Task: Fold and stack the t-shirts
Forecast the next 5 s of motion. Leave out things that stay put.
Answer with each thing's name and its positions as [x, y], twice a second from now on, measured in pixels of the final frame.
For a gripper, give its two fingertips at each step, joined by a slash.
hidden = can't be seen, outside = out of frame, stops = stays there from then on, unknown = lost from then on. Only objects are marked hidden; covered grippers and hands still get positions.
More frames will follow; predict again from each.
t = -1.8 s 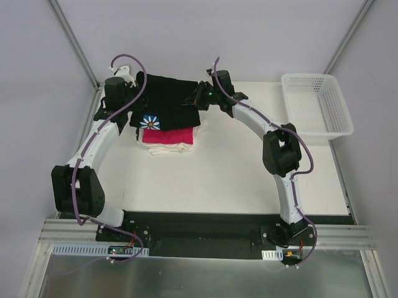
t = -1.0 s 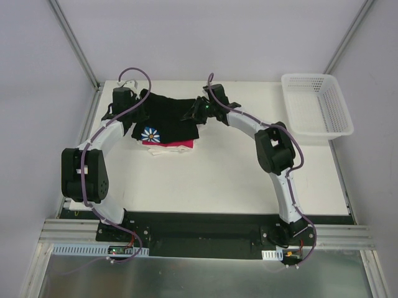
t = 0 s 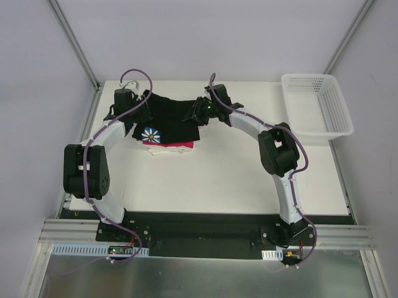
robot's left gripper: [147, 115]/[153, 113] [137, 117]/[156, 112] [123, 96]/[144, 91] [150, 98]/[166, 94] [165, 111]/[177, 105] [168, 110]/[179, 105] [164, 104]/[176, 99] [154, 96]/[168, 91] [154, 104]/[168, 99] [153, 107]/[166, 101] [150, 105]/[163, 99]
robot's right gripper: [183, 121]/[186, 123] [185, 116]/[193, 122] [211, 97]/[211, 97] [183, 110]/[183, 110] [178, 112]/[178, 112] [184, 117]/[184, 117] [187, 111]/[187, 111] [160, 111]/[160, 111] [162, 142]/[162, 142] [163, 139]/[163, 139] [193, 103]/[196, 107]

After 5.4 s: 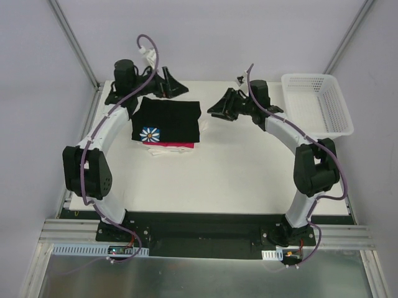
black t-shirt with daisy print: [166, 121] [166, 121] [166, 121] [165, 121] [160, 121] [141, 120] [124, 123] stops
folded red t-shirt: [169, 132] [169, 132] [169, 132] [168, 132] [162, 131] [145, 129] [129, 130] stops
folded white t-shirt: [169, 133] [169, 133] [169, 133] [169, 133] [163, 133] [146, 132] [130, 133] stops
robot's left gripper: [178, 87]/[188, 88] [209, 123]/[217, 120] [217, 124]/[225, 122] [210, 135]/[222, 134] [203, 135]/[217, 133] [180, 128]/[194, 124] [166, 127]/[180, 122] [168, 126]/[182, 121] [184, 103]/[200, 105] [150, 87]/[173, 94] [128, 110]/[153, 111]
robot's right gripper: [208, 111]/[212, 114] [231, 107]/[235, 110] [250, 100]/[254, 103] [252, 98]/[256, 101] [254, 96]/[258, 100] [254, 96]/[257, 101] [254, 96]/[257, 101] [253, 98]/[257, 102] [254, 99]/[258, 104] [244, 107]/[255, 109] [243, 110]/[258, 112]

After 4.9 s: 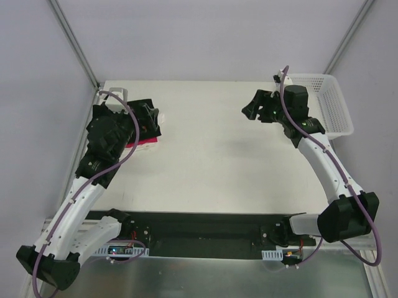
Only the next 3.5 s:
robot's left gripper: [132, 107]/[157, 109] [120, 121]/[146, 121] [118, 123]/[145, 123] [119, 123]/[145, 124] [166, 144]/[181, 155] [180, 158]/[185, 173] [183, 163]/[186, 178] [186, 164]/[188, 178]
robot's right gripper: [243, 110]/[258, 111] [243, 113]/[259, 115] [246, 112]/[263, 114] [247, 111]/[265, 113] [242, 126]/[258, 126] [222, 156]/[232, 154] [215, 158]/[222, 155] [214, 158]/[220, 154]

